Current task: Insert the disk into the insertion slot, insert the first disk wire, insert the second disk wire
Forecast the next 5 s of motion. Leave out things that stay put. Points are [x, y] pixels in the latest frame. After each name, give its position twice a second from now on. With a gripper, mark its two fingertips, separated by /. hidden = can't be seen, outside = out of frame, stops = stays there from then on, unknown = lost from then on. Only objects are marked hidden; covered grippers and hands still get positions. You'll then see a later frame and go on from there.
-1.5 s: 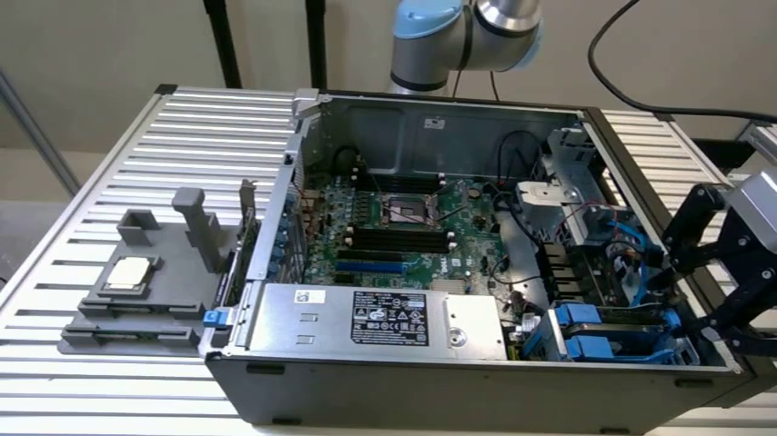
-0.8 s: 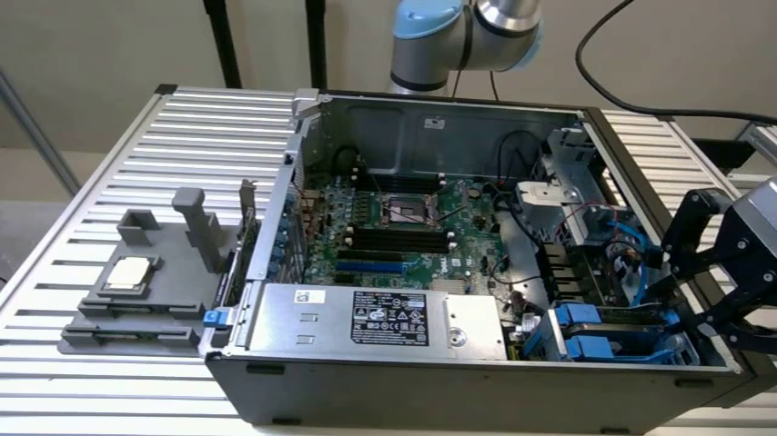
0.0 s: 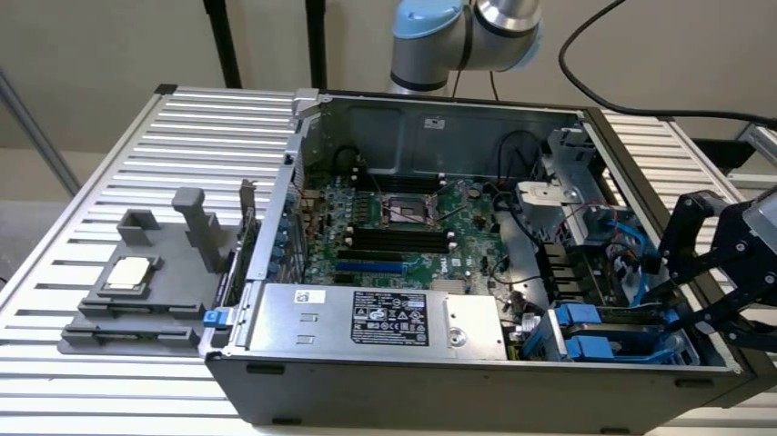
gripper: [652, 294]/[674, 325] [653, 298]/[669, 320] [651, 295]/[668, 317] [649, 286]/[664, 308] [651, 288]/[662, 303] [652, 291]/[656, 298] [638, 290]/[642, 297] [630, 290]/[635, 297] [632, 292]/[636, 299] [635, 297]/[639, 304] [638, 303]/[642, 310]

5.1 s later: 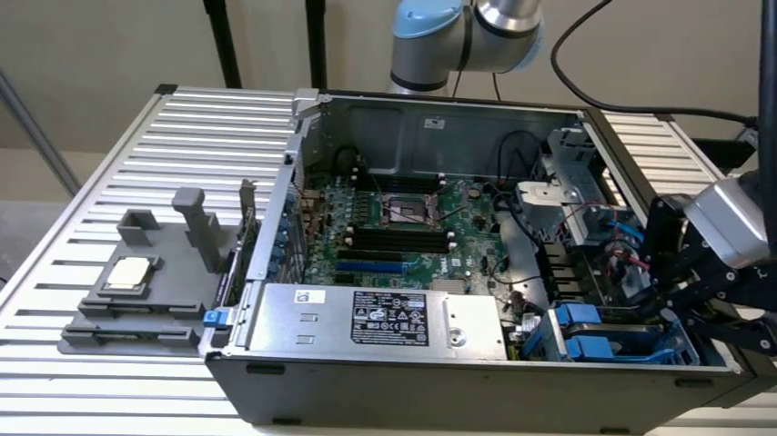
gripper: [638, 303]/[643, 311] [636, 304]/[640, 311] [631, 304]/[635, 311] [631, 303]/[634, 310] stops

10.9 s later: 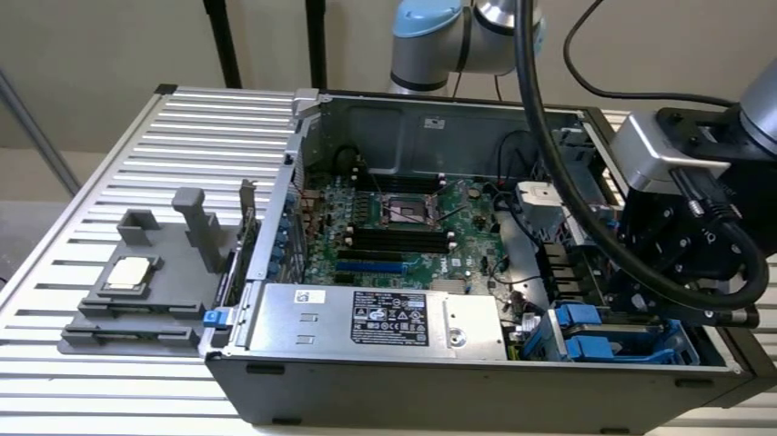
gripper: [615, 289]/[621, 305] [615, 289]/[621, 305] [614, 289]/[620, 305] [616, 284]/[622, 299] [624, 258]/[630, 273] [624, 237]/[631, 251] [636, 232]/[644, 246] [636, 230]/[643, 244] [636, 233]/[643, 246] [637, 233]/[649, 254] [640, 237]/[652, 258]

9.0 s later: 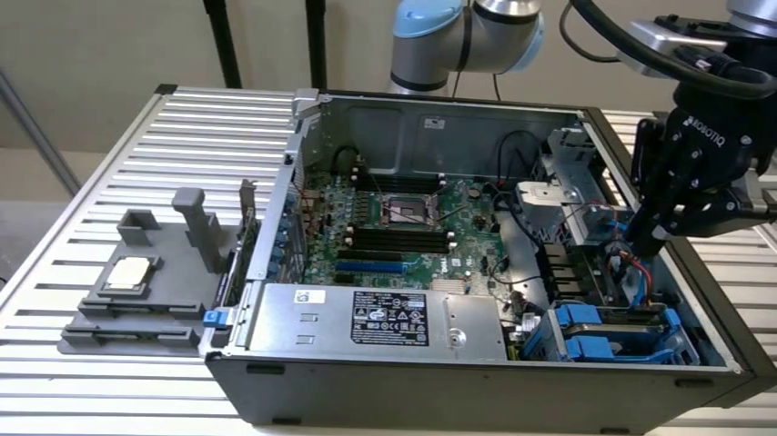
gripper: [635, 239]/[643, 250] [636, 241]/[643, 251] [639, 246]/[642, 251] [641, 253]/[645, 258] [636, 258]/[640, 263] [632, 260]/[635, 266] [632, 267]/[635, 273] [632, 280]/[635, 286] [626, 286]/[629, 292] stops

